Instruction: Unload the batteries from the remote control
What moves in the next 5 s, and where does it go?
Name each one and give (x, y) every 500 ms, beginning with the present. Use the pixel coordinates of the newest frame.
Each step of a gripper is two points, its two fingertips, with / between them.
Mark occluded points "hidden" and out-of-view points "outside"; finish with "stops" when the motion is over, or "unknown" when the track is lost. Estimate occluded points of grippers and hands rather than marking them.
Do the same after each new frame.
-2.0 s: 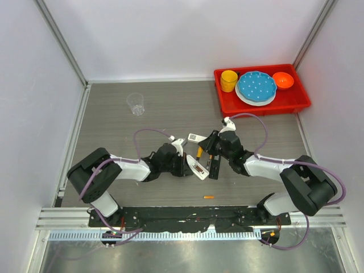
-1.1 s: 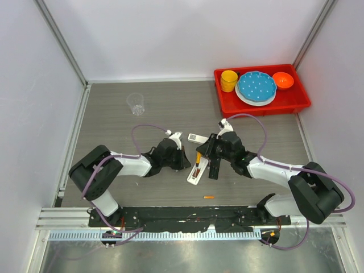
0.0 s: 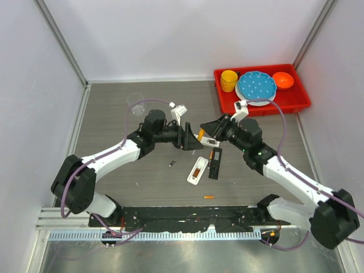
orange-handled screwdriver: (199, 139) (202, 136) (196, 131) (198, 127) (213, 127) (229, 126) (231, 128) (225, 129) (219, 130) (208, 129) (212, 124)
slim white remote with label: (204, 140) (204, 140) (204, 140) (204, 140) (204, 140) (204, 141) (202, 142) (194, 145) (186, 149) (180, 156) (180, 157)
small black battery: (172, 163) (172, 163) (172, 163) (172, 163) (172, 163) (172, 163) (172, 163) (172, 163) (172, 164) (172, 169) (173, 171)
small black battery: (212, 142) (212, 142) (212, 142) (212, 142) (212, 142) (212, 141) (211, 141) (202, 142) (193, 144) (188, 151) (188, 151)
robot's left gripper: (196, 144)/(203, 146) (206, 151)/(207, 151) (197, 144)/(197, 144) (188, 141)/(198, 145) (180, 128)/(193, 130) (198, 130)/(209, 141) (193, 133)/(202, 147) (194, 138)/(198, 143) (178, 150)/(182, 154) (174, 158)/(179, 164) (171, 139)/(183, 149)
robot's right gripper: (202, 125)/(204, 126) (204, 123)/(206, 124) (195, 119)/(201, 122) (195, 120)/(196, 121) (217, 117)/(219, 117) (235, 117)/(236, 118) (236, 118)/(238, 119) (235, 118)/(237, 119) (220, 121)/(222, 122) (209, 119)/(211, 120) (212, 118)/(214, 119)

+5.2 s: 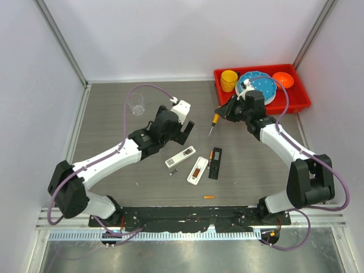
orange-handled screwdriver: (214, 122) (214, 121) (207, 123) (201, 128) (201, 127) (205, 125) (209, 126) (209, 129) (208, 127) (208, 128) (208, 130)
slim white remote with label: (180, 157) (180, 157) (180, 157) (180, 157) (181, 156) (187, 153) (193, 152) stops
small black battery: (188, 151) (188, 151) (188, 151) hidden hidden hidden (200, 146) stops
robot's left gripper: (166, 121)/(185, 131) (162, 116)/(179, 122) (172, 147)/(186, 154) (171, 155)/(184, 164) (171, 160)/(178, 165) (179, 155)/(184, 159) (184, 151)/(192, 161) (181, 155)/(188, 163) (182, 156)/(187, 161) stops
robot's right gripper: (217, 112)/(219, 113) (217, 110)/(219, 111) (207, 115)/(209, 116) (202, 118)/(204, 119) (202, 118)/(204, 118) (208, 115)/(210, 115) (210, 117)/(212, 117) (209, 123)/(211, 123) (209, 120)/(211, 120) (208, 121)/(210, 121) (208, 124)/(211, 124)

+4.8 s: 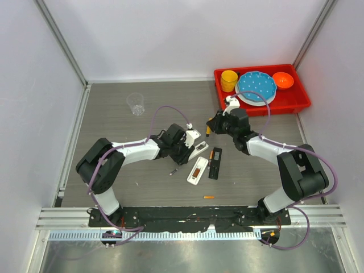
orange-handled screwdriver: (208, 130) (208, 131) (207, 130) (207, 130) (206, 127) (199, 140) (204, 136) (210, 129) (212, 125) (209, 126) (206, 127)
robot's left gripper: (183, 157)/(187, 162) (183, 157)/(187, 162) (183, 157)/(188, 162) (183, 158)/(188, 162) (183, 157)/(187, 161) (184, 153)/(189, 156) (184, 152)/(189, 156) (178, 151)/(189, 160) (185, 150)/(190, 154) (184, 152)/(189, 156) (183, 154)/(188, 158)
robot's right gripper: (208, 123)/(211, 123) (208, 124)/(210, 124) (206, 124)/(208, 124) (205, 123)/(208, 123) (205, 121)/(207, 121) (200, 131)/(202, 131) (207, 125)/(210, 125) (215, 117)/(217, 118) (214, 117)/(217, 118) (210, 118)/(213, 118) (206, 119)/(209, 120)

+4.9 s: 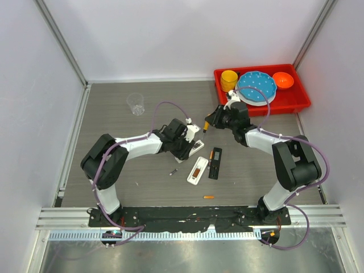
orange-handled screwdriver: (205, 127) (206, 129) (205, 130) (202, 129) (200, 129) (197, 131) (203, 127) (205, 126) (204, 127) (203, 128) (202, 128)
small black battery: (196, 145) (196, 145) (196, 145) (196, 145) (195, 145) hidden (197, 111) (197, 109) stops
robot's right gripper: (206, 119)/(209, 119) (206, 122)/(209, 122) (205, 123)/(207, 123) (203, 123)/(206, 123) (196, 124)/(198, 124) (196, 127)/(198, 128) (203, 119)/(205, 120) (207, 115)/(209, 116) (205, 120)/(207, 120) (203, 120)/(205, 120) (200, 120)/(203, 120)

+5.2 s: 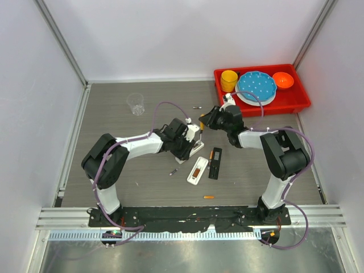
robot's right gripper: (199, 120)/(201, 120) (190, 121)/(192, 122) (193, 123)/(195, 124) (204, 120)/(207, 121) (207, 120)/(210, 121) (204, 120)/(207, 121) (206, 122)/(209, 123) (206, 121)/(209, 122) (203, 121)/(206, 122) (195, 118)/(197, 119) (199, 120)/(201, 121)

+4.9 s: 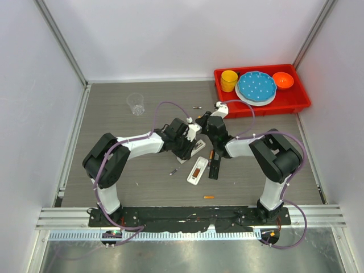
orange-handled screwdriver: (198, 129) (204, 130) (205, 130) (200, 131) (195, 130) (205, 124) (203, 129) (201, 131) (197, 132) (195, 131) (207, 118)
robot's right gripper: (197, 120)/(200, 121) (205, 120)/(208, 121) (206, 120)/(209, 121) (200, 123)/(203, 123) (192, 121)/(195, 122) (207, 114)/(209, 116) (204, 119)/(207, 121) (200, 124)/(203, 124) (197, 125)/(199, 126) (193, 124)/(195, 125) (206, 109)/(208, 111)

